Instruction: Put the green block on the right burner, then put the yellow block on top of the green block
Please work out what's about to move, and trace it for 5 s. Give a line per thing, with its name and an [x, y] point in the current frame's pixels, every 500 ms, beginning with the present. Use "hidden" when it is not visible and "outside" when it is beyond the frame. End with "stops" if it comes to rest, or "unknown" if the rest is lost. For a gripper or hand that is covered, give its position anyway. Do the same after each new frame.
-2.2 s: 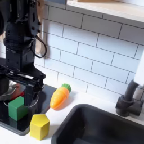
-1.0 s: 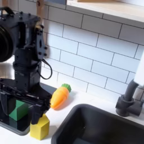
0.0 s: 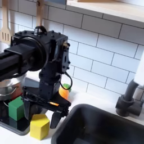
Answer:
yellow pentagonal block: [40, 127] [38, 127] [35, 127] [35, 129] [35, 132] stops
gripper: [42, 117] [37, 115] [33, 121] [32, 124] [33, 132] [32, 134] [36, 128] [37, 124] [34, 132] stops

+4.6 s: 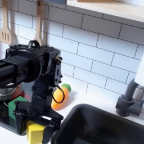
yellow pentagonal block: [36, 132] [36, 132] [36, 131] [35, 120] [34, 108] [30, 100] [22, 99] [22, 97] [21, 90] [16, 86] [11, 91]
green block: [18, 108] [18, 108] [18, 108] [18, 108] [18, 108] [17, 108] [13, 105] stops
gripper: [34, 132] [35, 132] [35, 132] [34, 131] [33, 109] [28, 100] [21, 97] [21, 97] [22, 90] [15, 84] [9, 88]

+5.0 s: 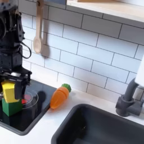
yellow pentagonal block: [11, 91] [9, 94] [9, 94] [10, 91] [11, 91] [12, 91] [14, 92] [12, 91] [11, 91] [12, 91] [13, 92]
gripper: [9, 88] [7, 94] [7, 92] [9, 89] [9, 90] [12, 93] [13, 87] [11, 78] [11, 77] [17, 79] [20, 71]

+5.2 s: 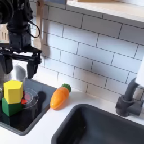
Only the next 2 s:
gripper: [20, 68] [22, 74] [30, 85] [32, 96] [14, 116]

